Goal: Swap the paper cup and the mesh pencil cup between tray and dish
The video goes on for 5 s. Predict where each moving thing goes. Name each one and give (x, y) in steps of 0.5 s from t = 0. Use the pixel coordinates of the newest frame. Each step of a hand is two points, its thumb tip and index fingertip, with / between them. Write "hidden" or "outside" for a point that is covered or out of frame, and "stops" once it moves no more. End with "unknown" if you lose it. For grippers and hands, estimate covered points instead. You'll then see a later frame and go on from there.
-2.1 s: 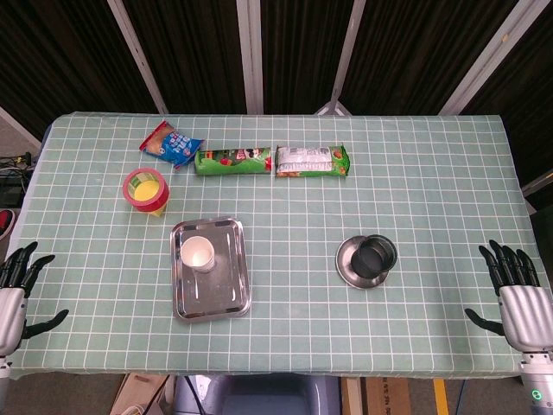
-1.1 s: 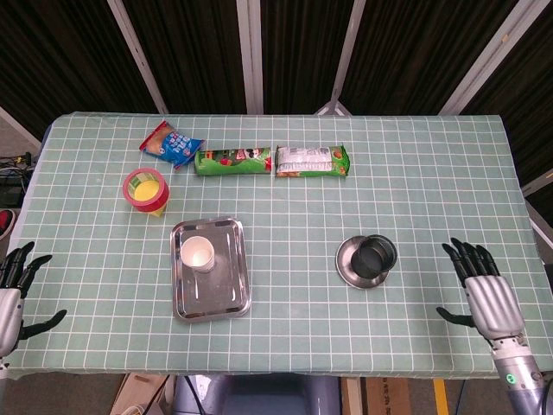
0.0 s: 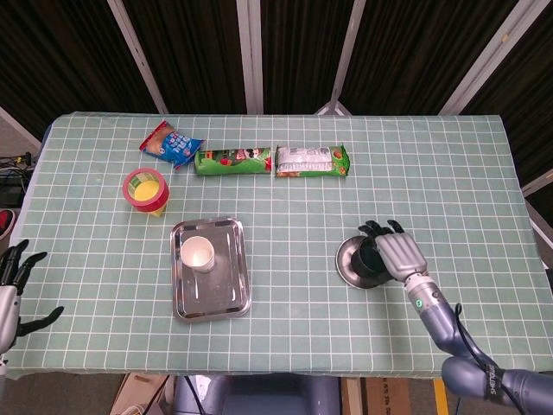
black mesh pencil cup: (372, 258) (363, 248) (325, 234) (307, 232) stops
white paper cup: (198, 254) (198, 254) (198, 254) (198, 254) (198, 254) (198, 254) (198, 254) (198, 254) (200, 254) (241, 258) (278, 270)
left robot hand: (63, 307)/(47, 253) (62, 307)/(44, 253) (56, 302)/(36, 248) (56, 300)/(37, 246) (76, 297)/(66, 243) (143, 279)/(151, 227) (193, 281)/(210, 232) (208, 276)/(222, 243) (212, 267)/(220, 246) (251, 271)/(260, 251) (288, 286)/(298, 266)
right robot hand: (370, 278)/(359, 228) (360, 263)/(353, 225) (323, 248)/(313, 211) (310, 245)/(290, 198) (378, 267)/(368, 204) (432, 314)/(435, 250) (448, 322)/(455, 258) (447, 322)/(455, 258) (446, 322)/(455, 258) (450, 319)/(462, 255) (457, 317)/(471, 253)

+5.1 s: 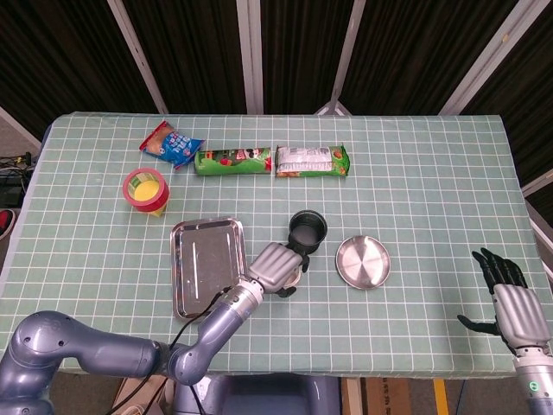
black mesh pencil cup: (307, 233) (311, 227) (311, 228) (311, 228) (311, 228) (306, 221) (278, 221) (231, 238) (200, 254) (202, 258) (203, 258)
left robot hand: (295, 289)/(305, 269) (292, 299)/(315, 262) (298, 270)/(320, 227) (306, 251)/(326, 206) (314, 252)/(333, 208) (312, 242)/(326, 207) (282, 235)/(298, 204) (235, 248)/(251, 220) (206, 262)/(221, 229) (186, 270)/(200, 220) (96, 278)/(86, 225)
right robot hand: (458, 316)/(473, 252) (461, 317)/(476, 252) (468, 314)/(485, 251) (473, 312)/(493, 250) (477, 311)/(499, 249) (475, 311)/(497, 249) (474, 311)/(496, 249) (473, 312)/(494, 250) (471, 313)/(491, 250) (456, 312)/(469, 248) (382, 310)/(369, 246)

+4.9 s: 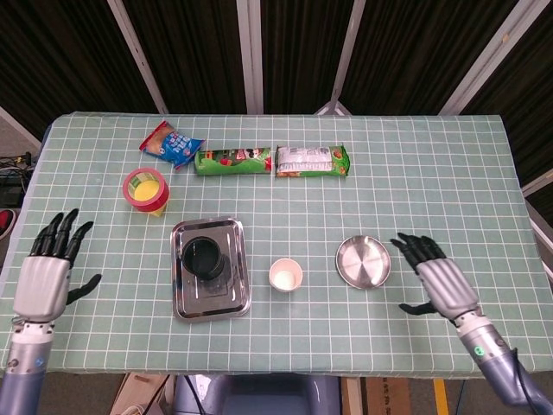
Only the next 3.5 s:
white paper cup: (285, 275) (285, 275) (285, 275) (287, 284) (311, 270) (354, 249) (378, 251) (380, 257)
left robot hand: (100, 276)/(92, 222) (78, 289)/(62, 235) (69, 285)/(50, 233) (69, 284)/(52, 234) (68, 283)/(49, 234) (67, 283)/(48, 234) (70, 284)/(53, 235) (75, 284)/(60, 237)
right robot hand: (399, 305)/(391, 240) (313, 327)/(284, 267) (289, 316)/(262, 259) (288, 307)/(266, 265) (308, 289)/(295, 253) (349, 266)/(340, 230) (373, 266)/(365, 228) (377, 273)/(365, 224)

